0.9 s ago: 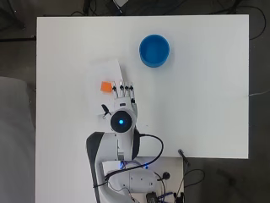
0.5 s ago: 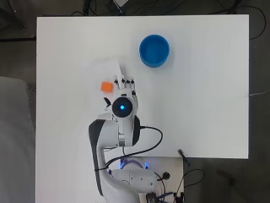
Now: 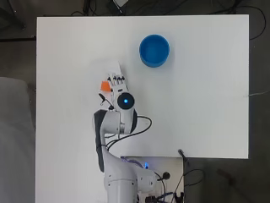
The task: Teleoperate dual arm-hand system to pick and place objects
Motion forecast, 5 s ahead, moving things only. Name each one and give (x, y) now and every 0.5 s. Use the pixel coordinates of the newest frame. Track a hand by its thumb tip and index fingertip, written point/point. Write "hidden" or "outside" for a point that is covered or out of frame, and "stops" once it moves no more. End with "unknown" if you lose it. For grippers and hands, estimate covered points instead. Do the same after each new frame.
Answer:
orange cube: (107, 87) (107, 87) (108, 86) (111, 82) (128, 58) (146, 44) (150, 43) (152, 44) hidden hidden hidden
white robot hand: (100, 94)/(108, 75) (98, 88)/(100, 75) (101, 93)/(105, 78) (107, 88)/(110, 75) (124, 64)/(130, 51) (142, 50)/(148, 38) (146, 48)/(153, 36) (148, 48)/(154, 36) (140, 51)/(146, 33) (132, 53)/(138, 30) (128, 55)/(134, 28)

